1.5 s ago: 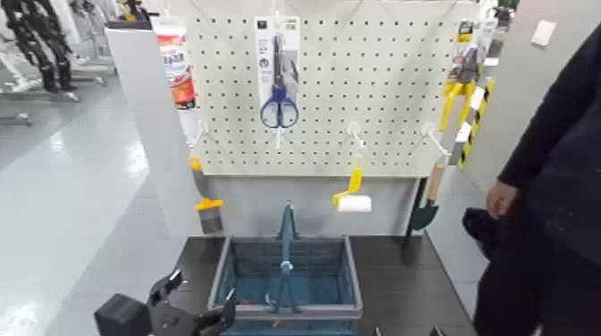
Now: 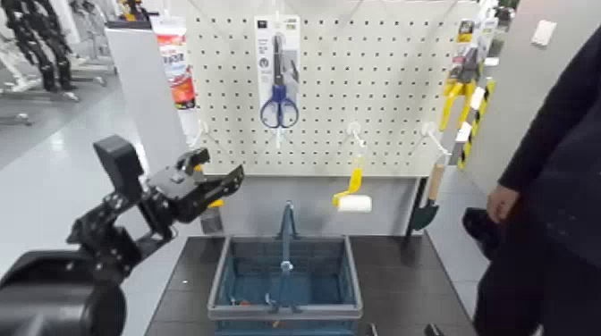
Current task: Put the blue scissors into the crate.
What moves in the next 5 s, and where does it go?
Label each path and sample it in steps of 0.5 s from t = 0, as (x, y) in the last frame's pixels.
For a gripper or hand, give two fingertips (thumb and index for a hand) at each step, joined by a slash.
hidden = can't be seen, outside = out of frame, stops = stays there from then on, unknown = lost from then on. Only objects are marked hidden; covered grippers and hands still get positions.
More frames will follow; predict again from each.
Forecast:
blue scissors in card packaging: (278, 72) (278, 72) (278, 72) (278, 72) (278, 72) (278, 71) (278, 69) (278, 67) (282, 58) (288, 64) (294, 82)
hand on the right: (501, 218)/(494, 221) (501, 219)/(494, 223) (500, 224)/(493, 227) (493, 226)/(486, 231) (477, 222)/(470, 228) (476, 215)/(469, 220) (479, 206)/(471, 211) (485, 204)/(478, 209) (492, 207)/(485, 212) stops
robot's left gripper: (208, 155)/(240, 170) (218, 124)/(248, 140) (227, 102)/(254, 118) (237, 82)/(262, 99) (247, 74)/(270, 92) (257, 69)/(277, 86) (274, 74)/(277, 76) (275, 71)/(276, 72) (276, 67)/(277, 68) (285, 48)/(285, 48) (294, 58)/(295, 58)
robot's right gripper: (370, 333)/(428, 330) (369, 331)/(426, 327) (367, 329)/(424, 325) (365, 328)/(422, 323) (363, 326)/(420, 322) stops

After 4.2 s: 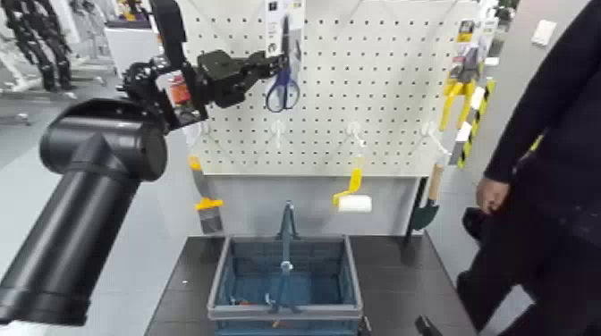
blue scissors in card packaging: (285, 53) (290, 71) (296, 89) (301, 107) (280, 152) (265, 182) (251, 209) (251, 226) (252, 243) (261, 277) (263, 285)
hand on the right: (494, 208)/(486, 213) (493, 209)/(485, 213) (492, 209)/(484, 213) (491, 209)/(483, 213) (489, 210)/(481, 214) (487, 210)/(480, 214) (486, 209)/(478, 213) (485, 209)/(477, 213) (485, 208)/(477, 213) (485, 208)/(477, 213) (482, 201)/(475, 206)
robot's left gripper: (281, 59)/(282, 60) (286, 46)/(287, 47) (300, 71)/(301, 72) (299, 114)/(299, 115) (278, 159)/(278, 160) (257, 188)/(258, 188) (249, 212)/(250, 212) (250, 228)/(251, 228) (249, 244)/(250, 244) (245, 247)/(253, 252) (233, 236)/(255, 253)

